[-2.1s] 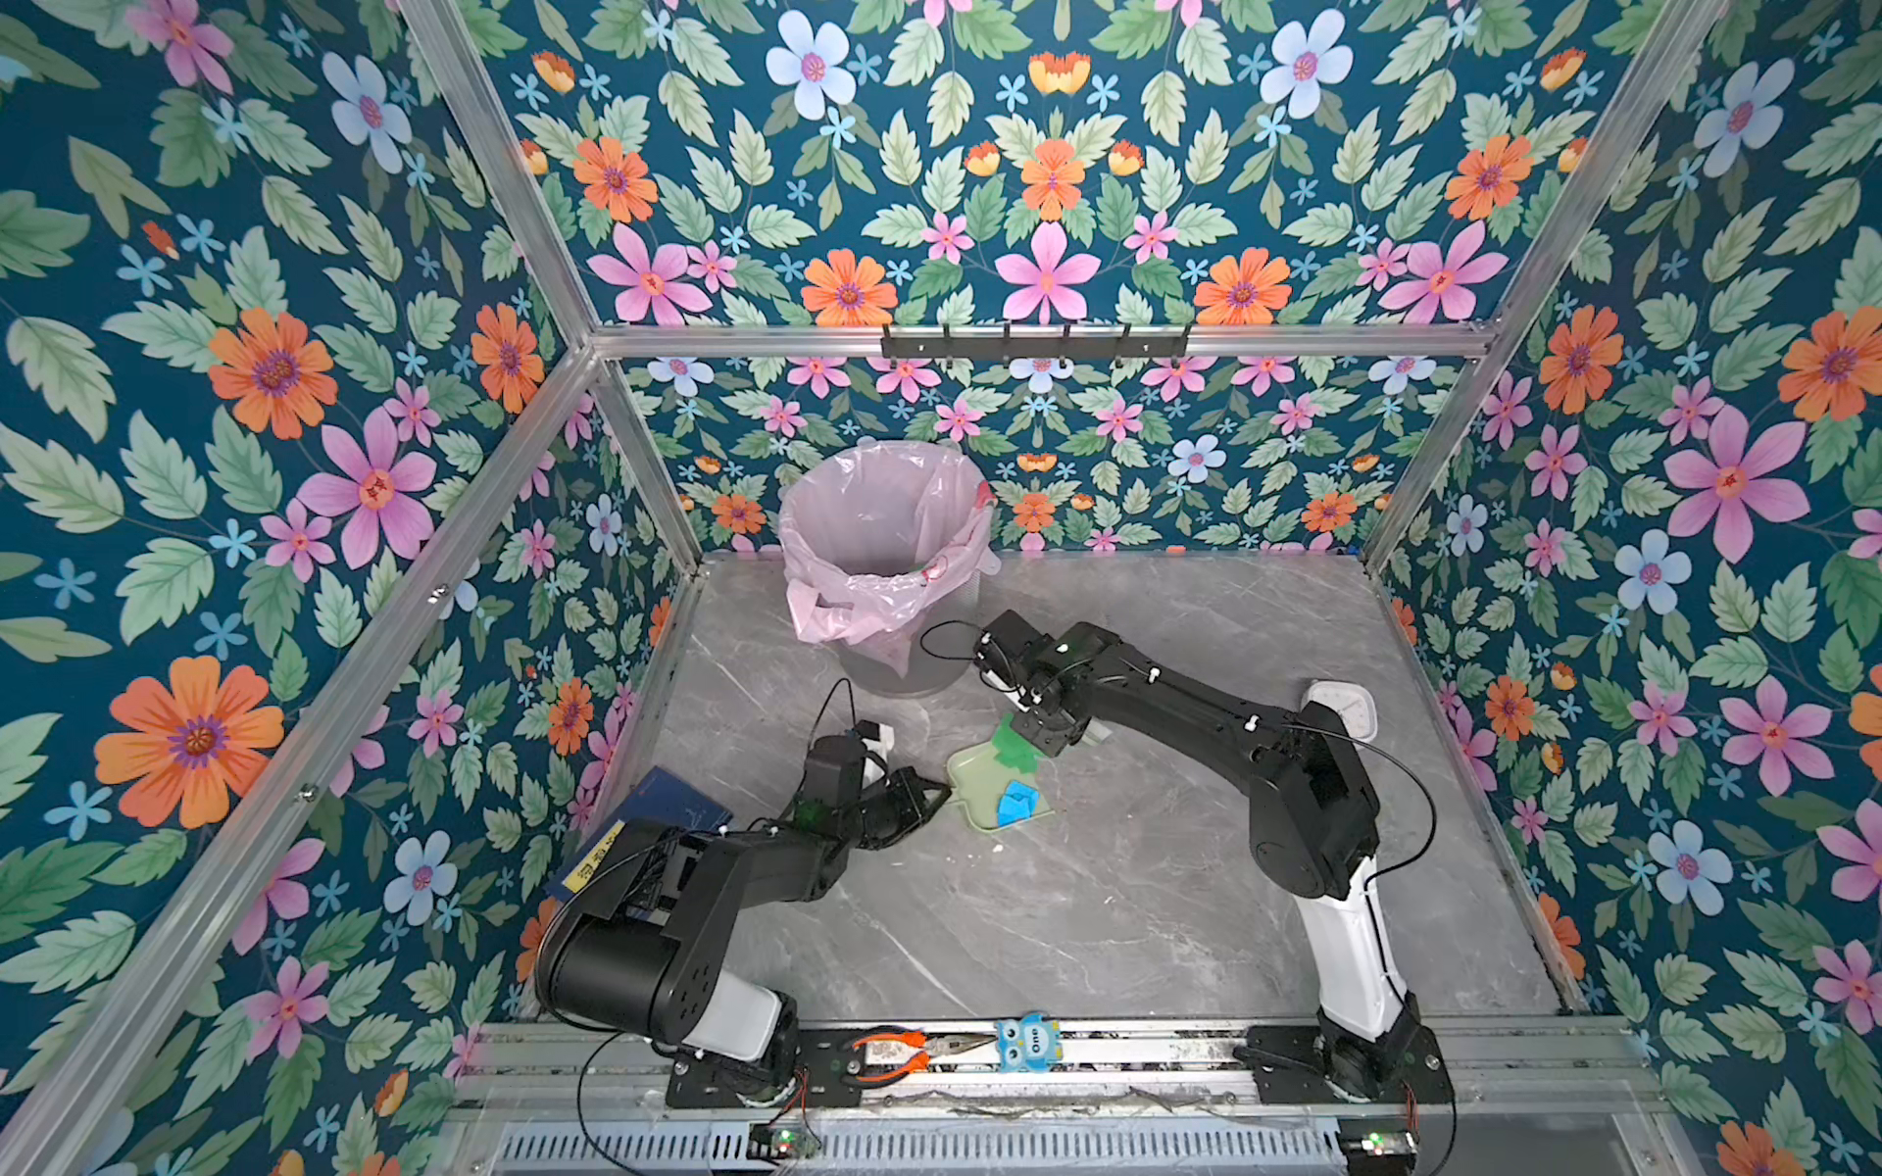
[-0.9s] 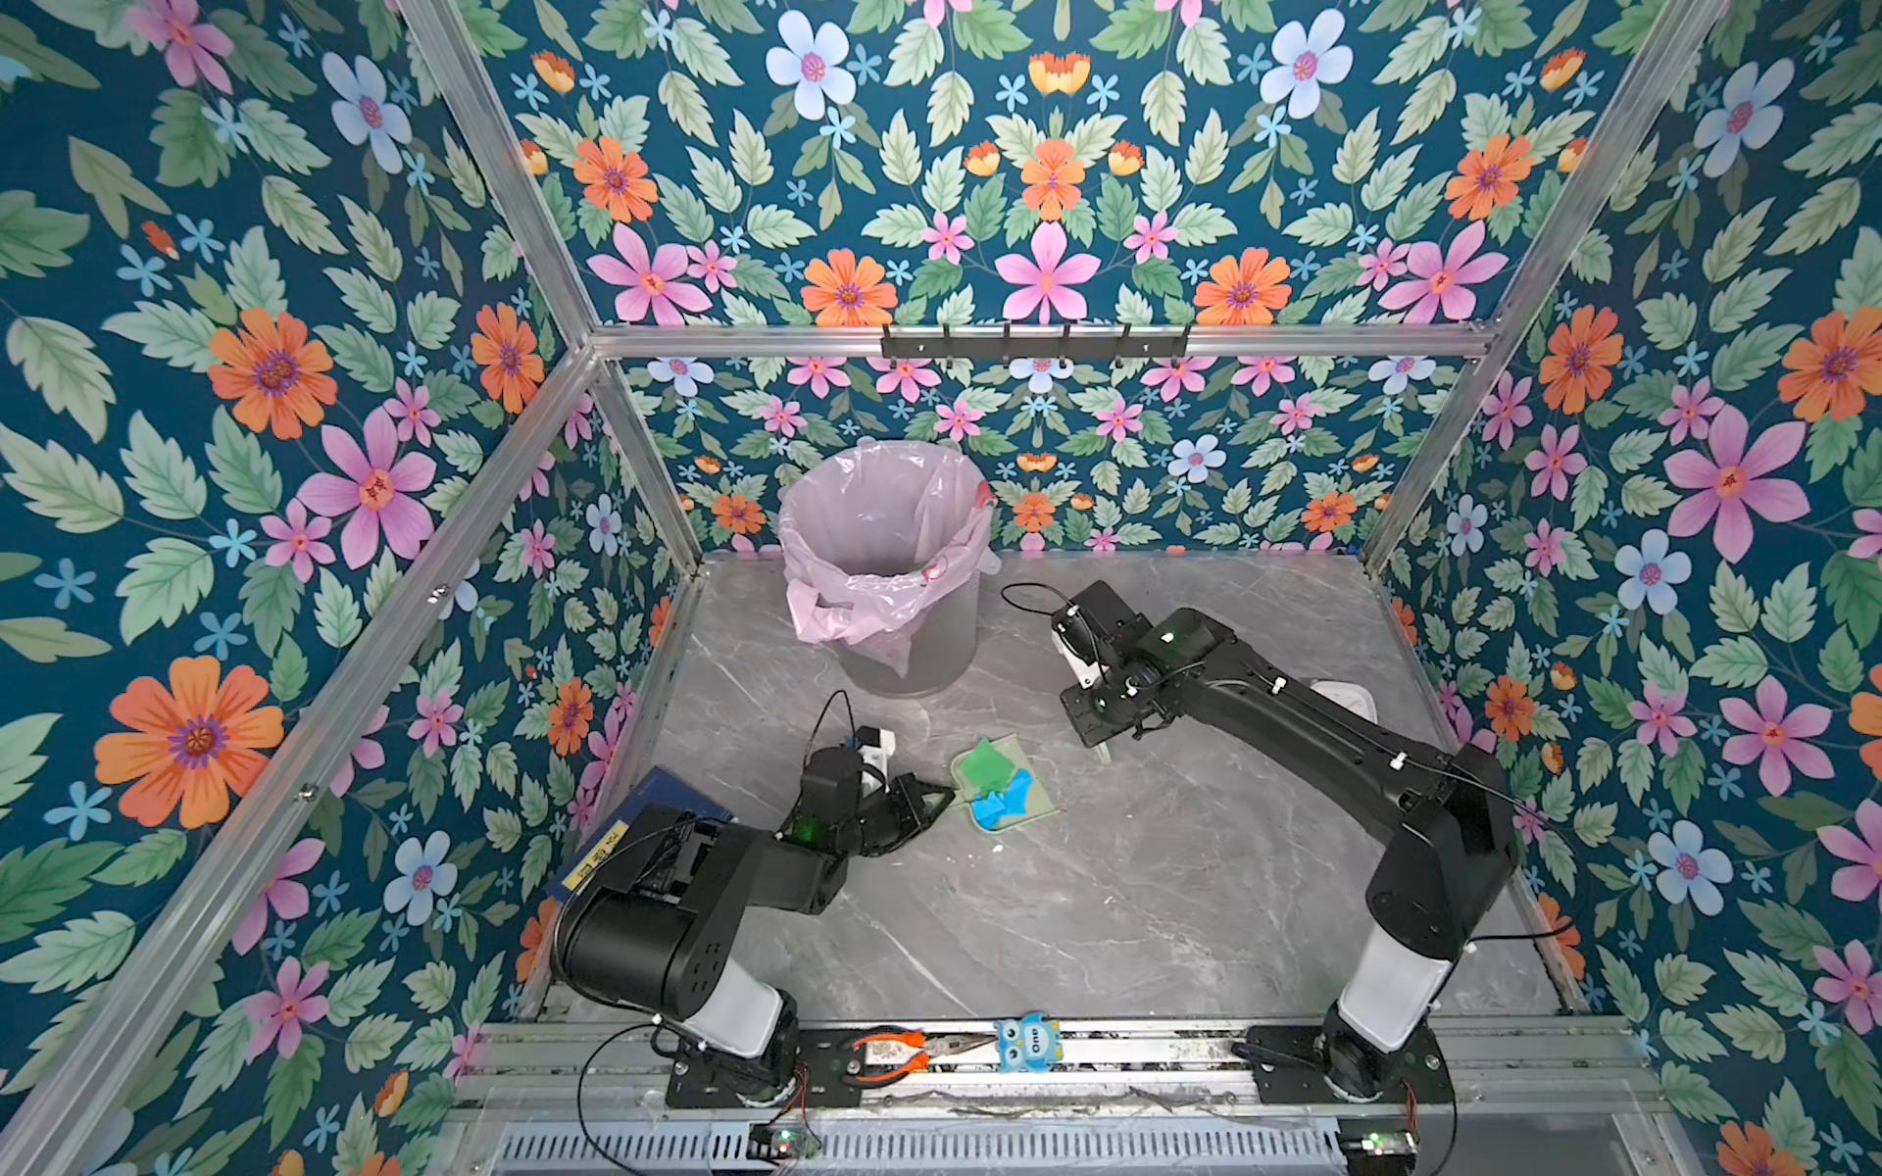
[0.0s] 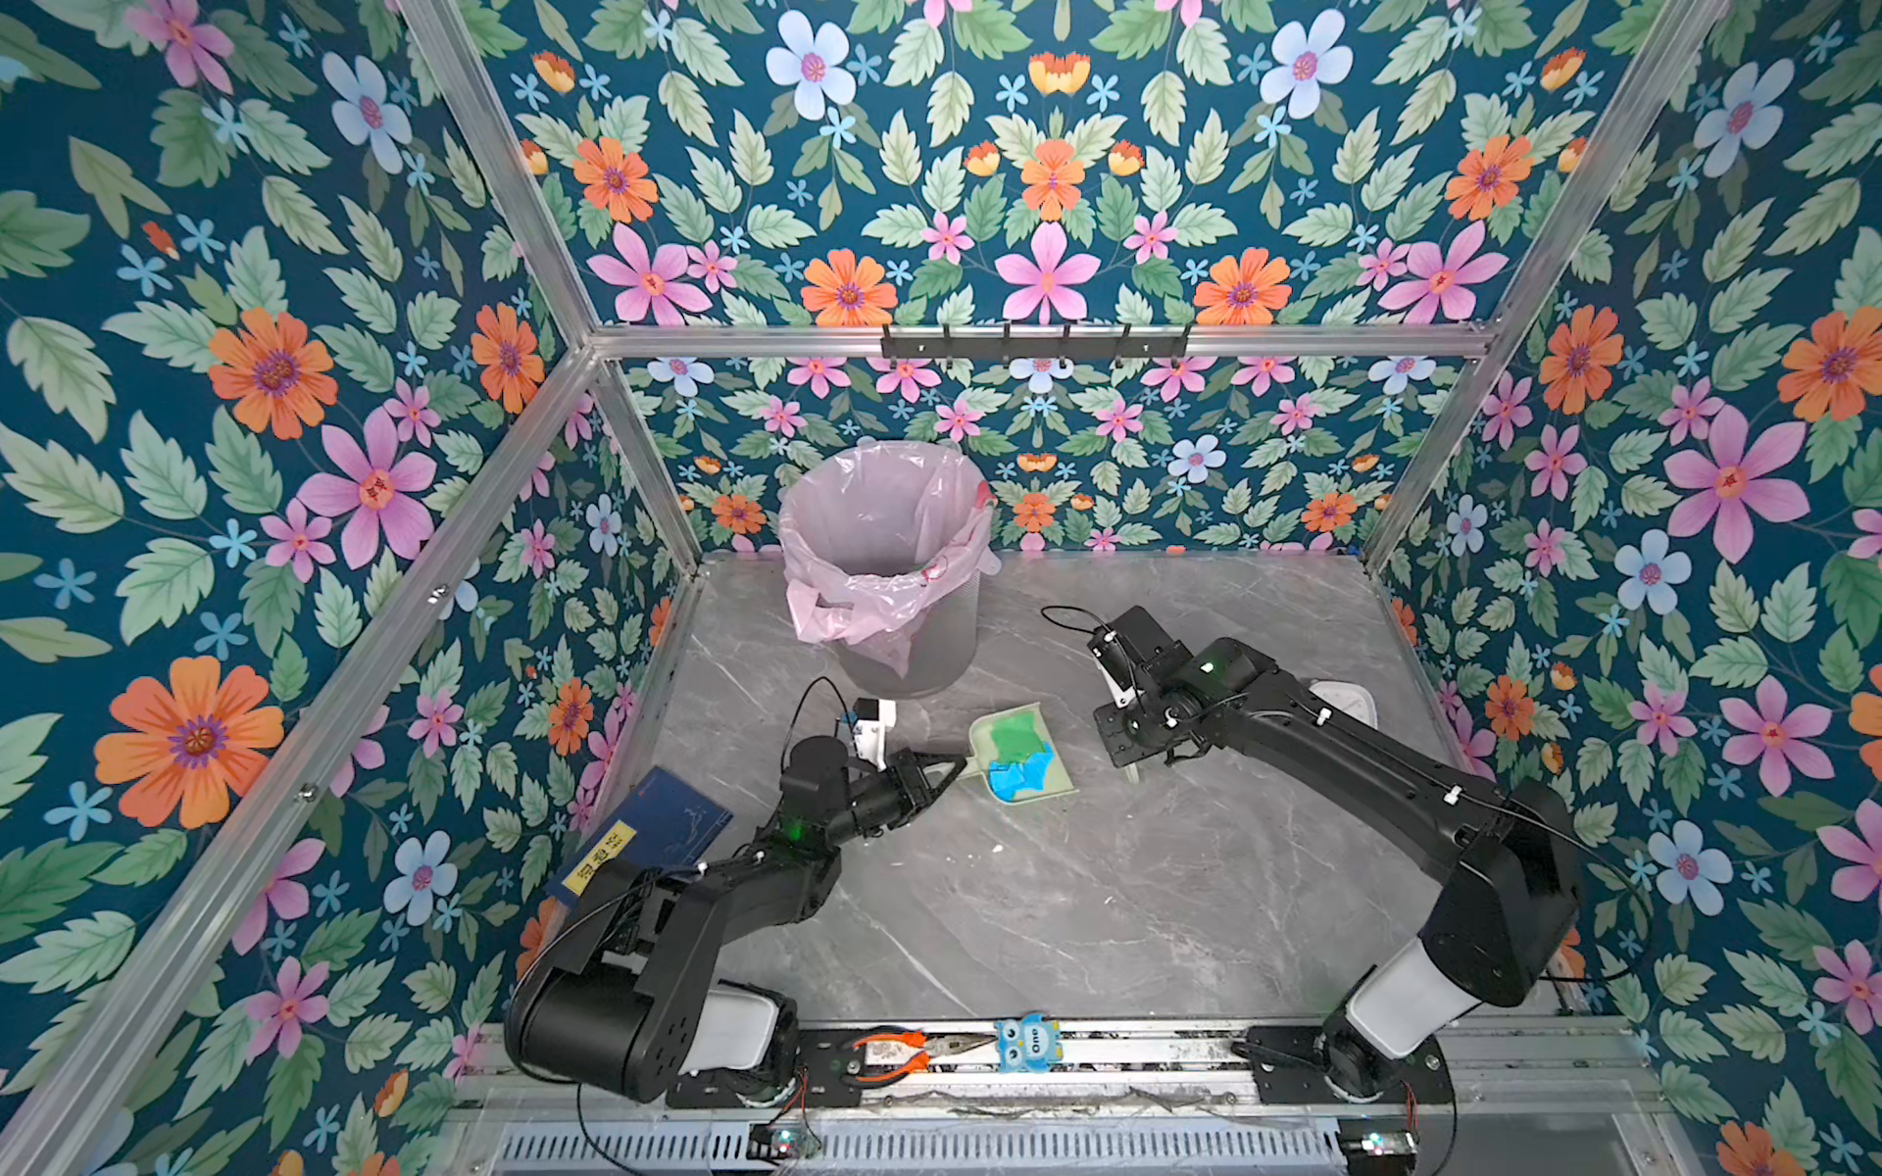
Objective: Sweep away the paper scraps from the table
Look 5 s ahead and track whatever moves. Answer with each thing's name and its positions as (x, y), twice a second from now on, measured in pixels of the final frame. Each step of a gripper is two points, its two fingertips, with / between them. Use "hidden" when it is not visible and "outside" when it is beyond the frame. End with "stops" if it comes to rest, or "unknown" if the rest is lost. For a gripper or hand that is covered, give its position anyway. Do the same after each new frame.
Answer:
light green dustpan: (1012, 756) (1013, 717) (1017, 640) (1016, 547) (936, 488) (838, 462) (829, 487) (852, 512) (866, 519) (867, 512) (956, 509)
light green hand brush: (1126, 747) (1153, 745) (1156, 739) (1149, 731) (1146, 728) (1144, 727) (1144, 729) (1146, 733) (1145, 726) (1141, 711) (1165, 691)
green paper scrap: (1015, 738) (1016, 697) (1019, 620) (1016, 527) (936, 472) (840, 449) (847, 480) hidden hidden hidden hidden
blue paper scrap: (1020, 776) (1022, 737) (1028, 661) (1031, 566) (953, 506) (859, 480) (850, 506) (886, 541) (908, 561) (906, 564) hidden
robot's left gripper: (961, 763)/(964, 761) (959, 724)/(961, 722) (959, 672)/(960, 669) (958, 568)/(959, 564) (870, 504)/(870, 499) (787, 477)/(790, 471) (776, 496)/(781, 491) (829, 490)/(836, 487) (843, 504)/(851, 504) (837, 468)/(847, 468) (918, 515)/(925, 514)
robot's right gripper: (1124, 735)/(1127, 734) (1168, 728)/(1171, 727) (1159, 731)/(1162, 731) (1155, 726)/(1158, 726) (1153, 721)/(1156, 721) (1153, 721)/(1156, 721) (1153, 722)/(1156, 721) (1152, 724)/(1155, 724) (1153, 727)/(1156, 726) (1152, 706)/(1155, 705) (1176, 689)/(1179, 689)

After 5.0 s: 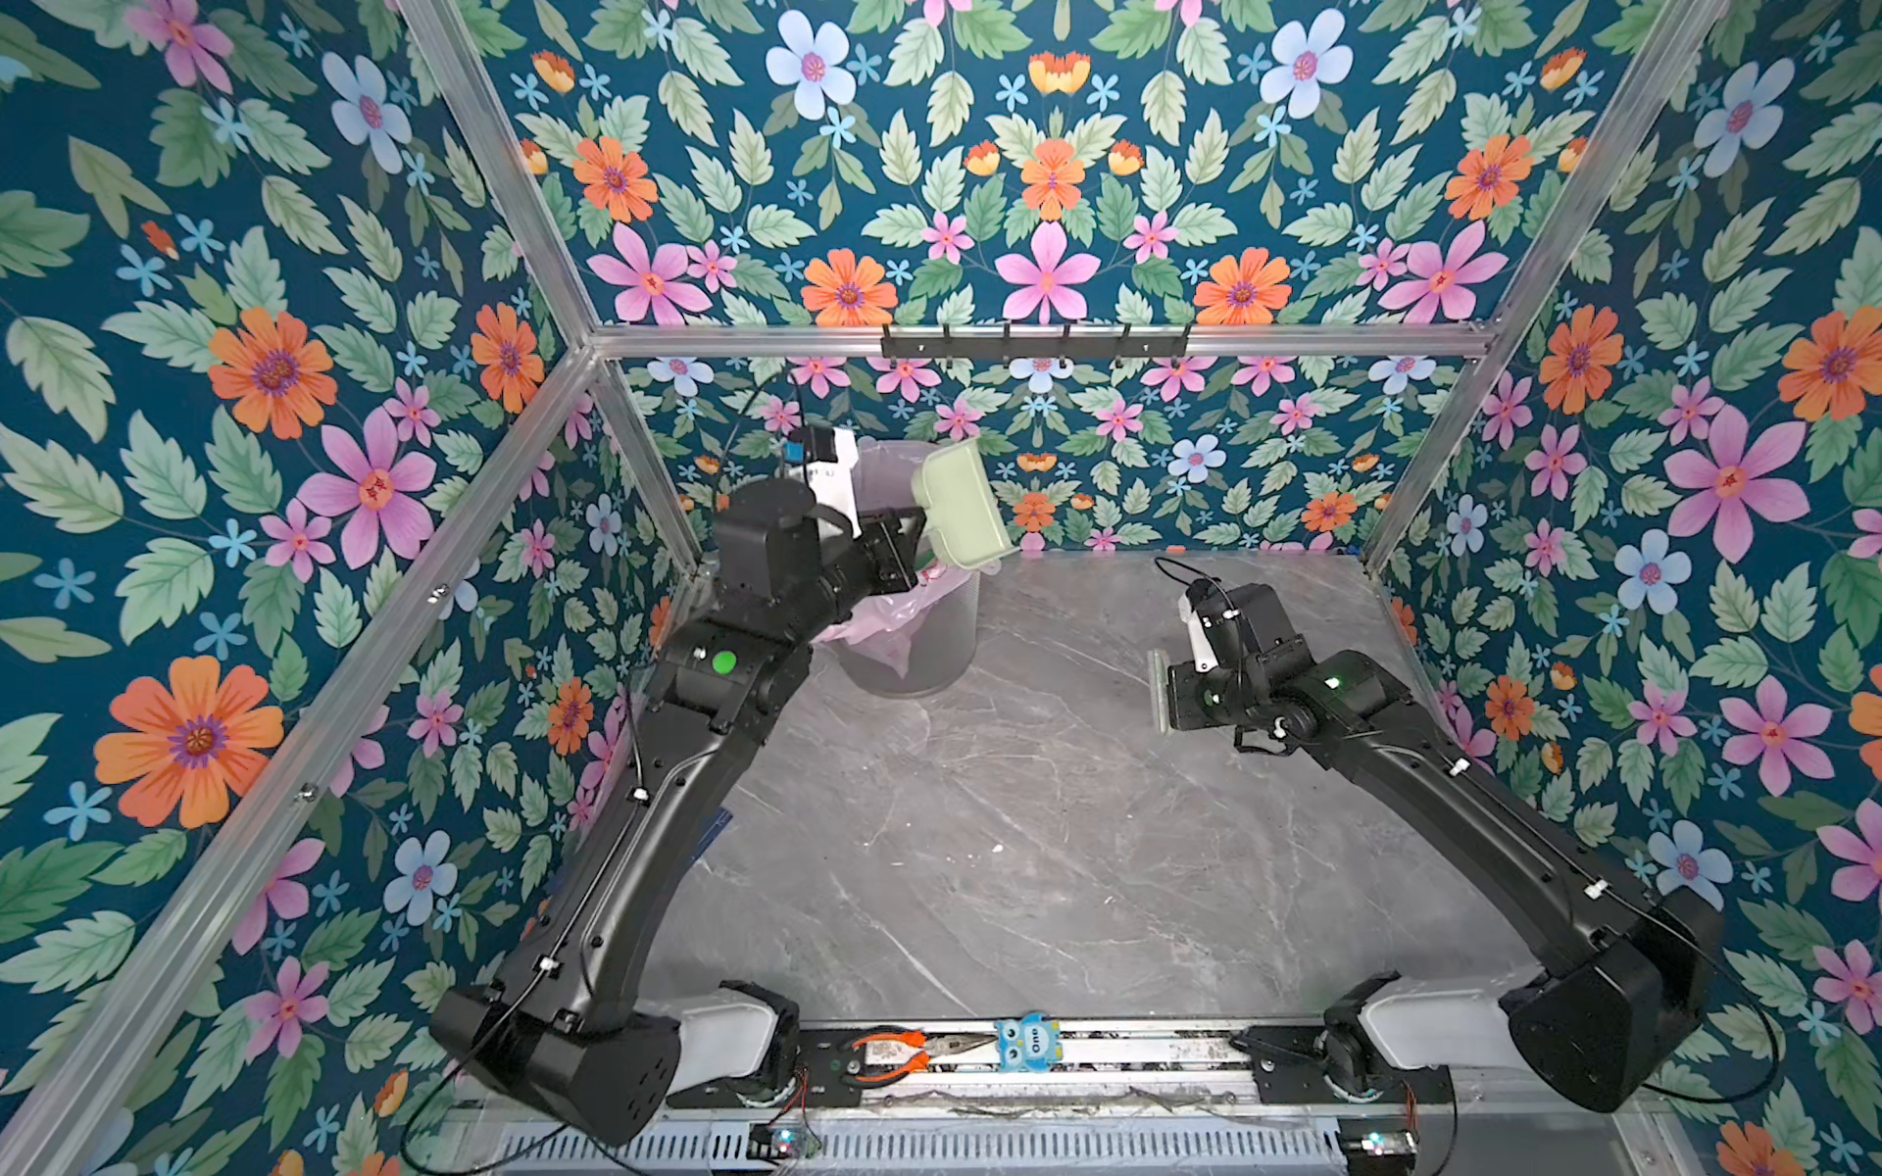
light green dustpan: (956, 509) (1030, 628) (1049, 712) (1057, 744) (1062, 771) stops
light green hand brush: (1165, 691) (1187, 696) (1198, 709) (1200, 724) (1185, 738) (1168, 738) (1133, 752) (1093, 770) (1053, 788) (1060, 783) (1073, 775)
robot's left gripper: (918, 515)/(925, 514) (992, 638)/(998, 637) (1007, 727)/(1012, 725) (1018, 749)/(1022, 747) (1022, 780)/(1025, 778) (1013, 788)/(1029, 772) (998, 792)/(1042, 768) (894, 781)/(953, 750) (841, 794)/(899, 756) (839, 799)/(894, 759) (852, 757)/(920, 730)
robot's right gripper: (1176, 689)/(1179, 689) (1202, 696)/(1205, 695) (1213, 711)/(1217, 710) (1212, 724)/(1215, 723) (1191, 741)/(1194, 740) (1172, 747)/(1175, 746) (1158, 739)/(1161, 738) (1111, 735)/(1114, 734) (1060, 756)/(1062, 754) (1015, 804)/(1047, 780) (1087, 772)/(1159, 749)

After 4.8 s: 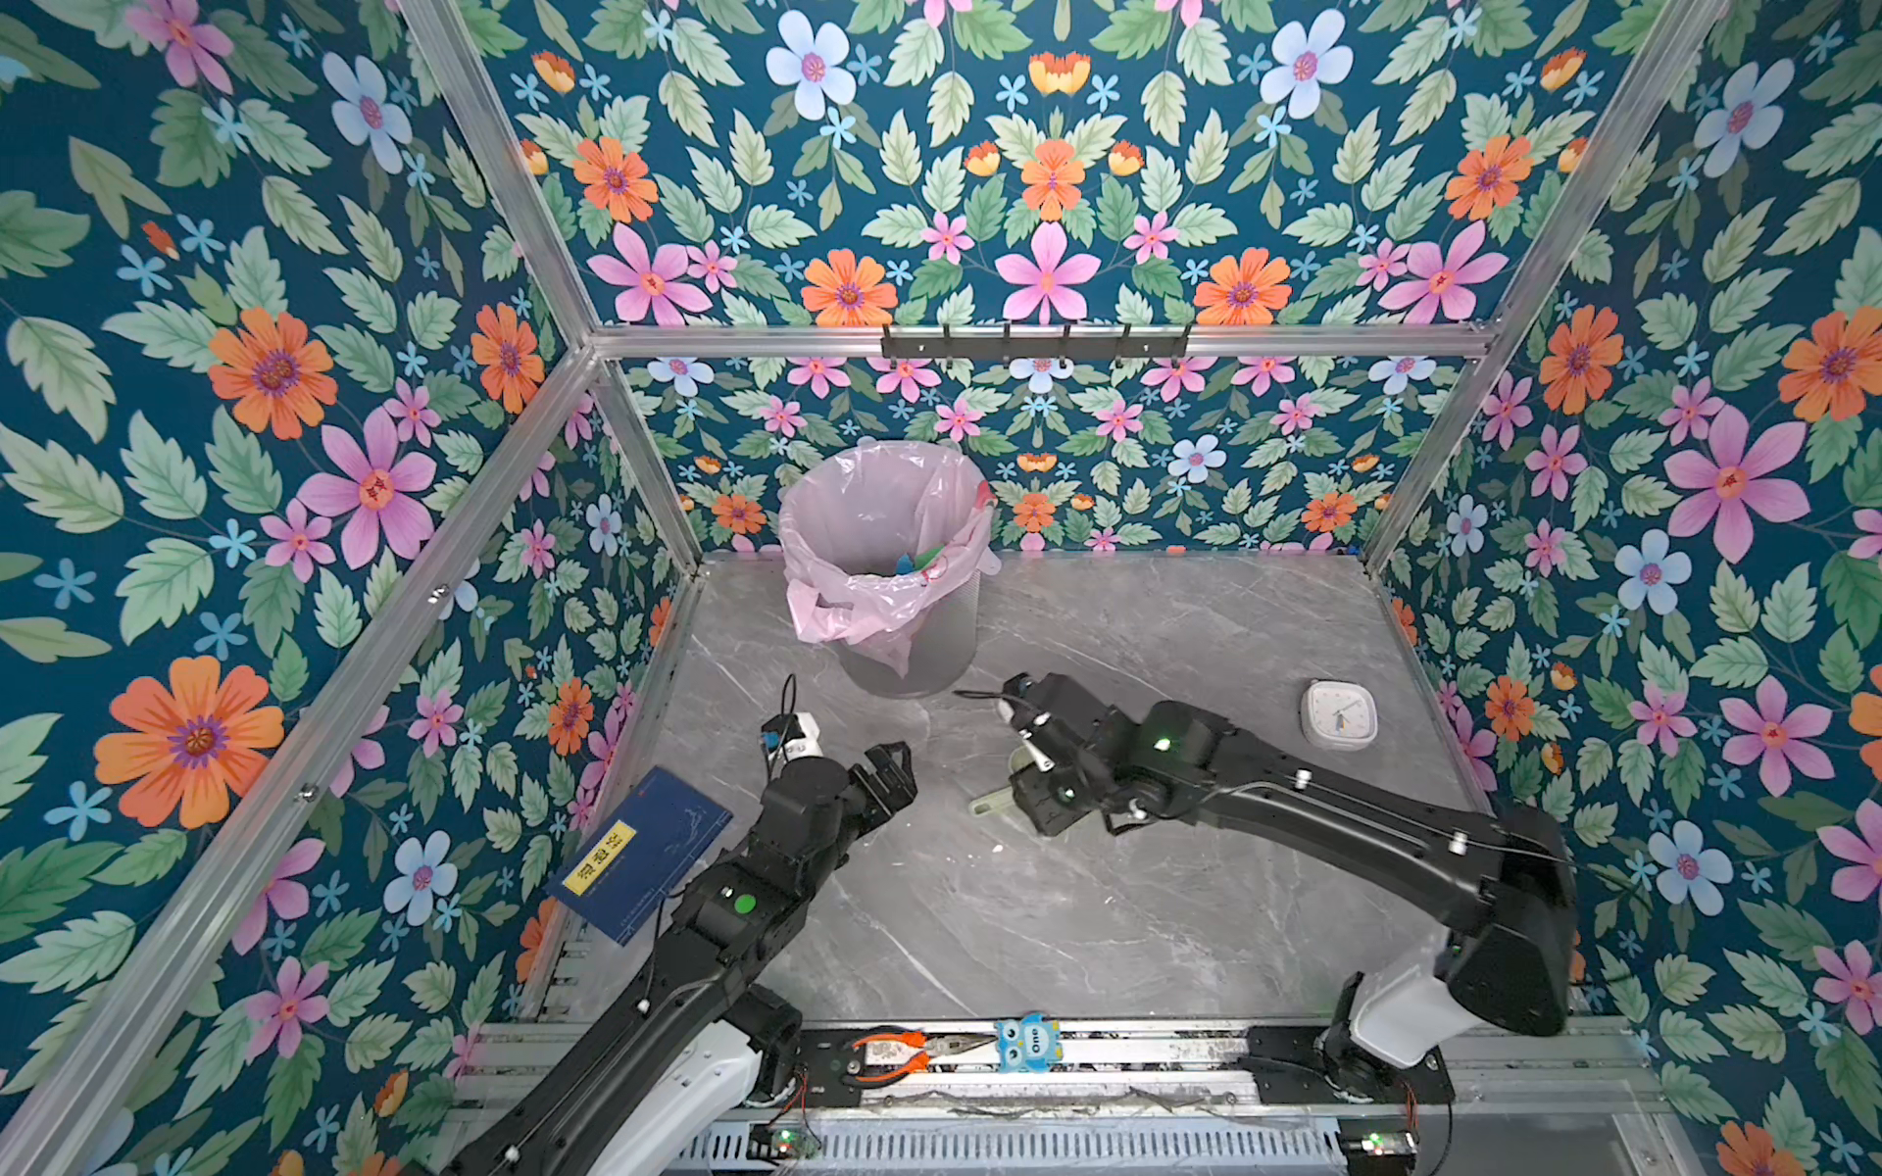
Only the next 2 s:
robot's left gripper: (849, 787)/(908, 751) (823, 728)/(901, 714) (726, 731)/(801, 710) stops
robot's right gripper: (1020, 798)/(1055, 776) (1151, 737)/(1227, 731) (1144, 729)/(1218, 715) (1241, 719)/(1321, 720) (1274, 730)/(1348, 744)

